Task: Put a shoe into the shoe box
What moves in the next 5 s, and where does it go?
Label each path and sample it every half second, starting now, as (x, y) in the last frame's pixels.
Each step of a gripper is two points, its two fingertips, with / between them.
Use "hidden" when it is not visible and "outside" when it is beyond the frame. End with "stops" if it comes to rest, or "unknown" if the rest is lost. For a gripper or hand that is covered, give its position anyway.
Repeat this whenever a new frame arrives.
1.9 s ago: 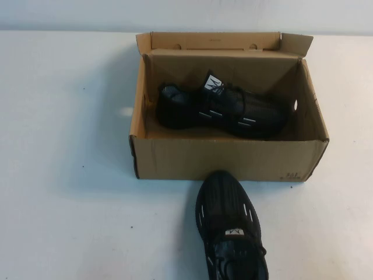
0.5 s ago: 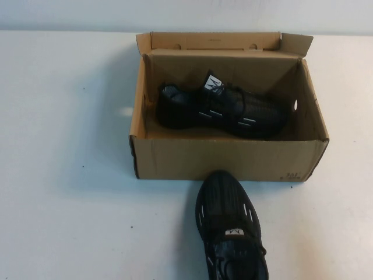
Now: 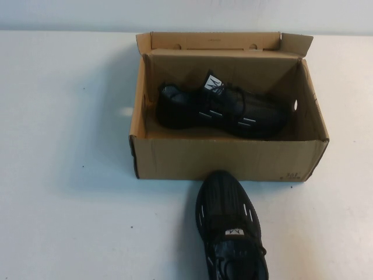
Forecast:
black sneaker: (232, 233) (232, 233) (232, 233) (232, 233) (232, 233) (232, 233) (232, 233) (232, 233) (233, 234) (223, 233) (231, 201)
robot's left gripper: outside outside outside outside outside outside outside outside outside outside (13, 219)/(13, 219)
robot's right gripper: outside outside outside outside outside (333, 164)/(333, 164) (252, 239)/(252, 239) (200, 266)/(228, 253) (209, 273)/(212, 271) (217, 262)/(218, 261) (246, 204)/(247, 203)

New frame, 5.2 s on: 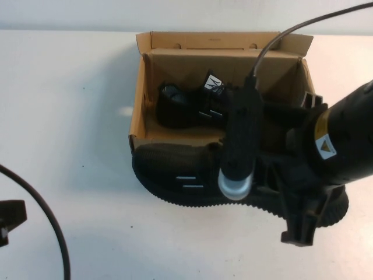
black sneaker: (240, 181) (258, 177) (265, 179) (259, 170) (243, 164) (234, 159) (234, 163) (236, 166) (235, 166) (233, 168) (232, 171)
robot's left gripper: (19, 216)/(19, 216) (84, 206)/(84, 206) (134, 175)/(138, 173) (155, 183)/(166, 162) (161, 181)/(170, 158) (160, 173)/(165, 163) (160, 174)/(164, 168) (161, 175)/(164, 170) (161, 173)/(164, 170) (159, 169)/(162, 167) (159, 168)/(162, 167)
robot's right gripper: (264, 185)/(264, 184) (293, 179)/(293, 178) (310, 191)/(310, 190) (301, 179)/(301, 178) (284, 171)/(284, 170) (270, 168)/(270, 167) (265, 183)/(265, 172) (266, 211)/(271, 155) (302, 186)/(321, 126) (240, 157)/(283, 155) (206, 162)/(250, 167)

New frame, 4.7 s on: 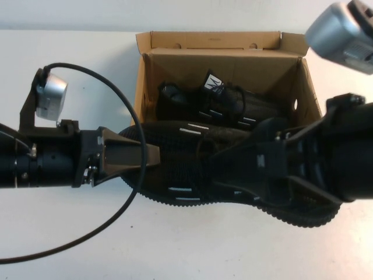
black sneaker: (232, 169) (232, 172) (231, 176) (229, 181) (242, 174) (276, 148) (267, 134) (248, 122) (228, 111) (220, 117) (218, 124)
robot's left gripper: (159, 168)/(162, 167) (160, 168)/(163, 167) (159, 169)/(162, 169) (156, 174)/(167, 174) (154, 158)/(168, 158) (133, 134)/(144, 138) (96, 152)/(96, 152) (25, 158)/(25, 159) (21, 157)/(21, 157) stops
robot's right gripper: (219, 165)/(263, 166) (195, 164)/(238, 170) (193, 176)/(205, 177) (198, 172)/(200, 172) (215, 183)/(217, 183) (257, 151)/(259, 151) (238, 81)/(239, 81) (198, 73)/(199, 73) (210, 88)/(210, 88) (208, 112)/(209, 112) (203, 118)/(204, 118)

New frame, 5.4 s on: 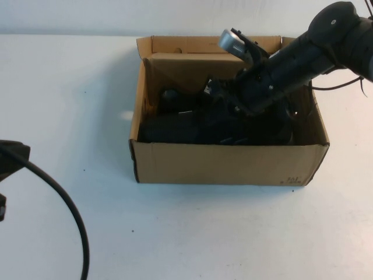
robot's left gripper: (21, 154)/(21, 154) (21, 154)/(21, 154) (21, 154)/(21, 154) (29, 164)/(29, 164) outside outside outside (0, 159)/(0, 159) (11, 175)/(11, 175) outside outside
robot's right gripper: (204, 121)/(205, 122) (209, 127)/(210, 128) (204, 125)/(221, 130) (228, 99)/(249, 99) (281, 40)/(282, 39) outside outside outside outside outside outside

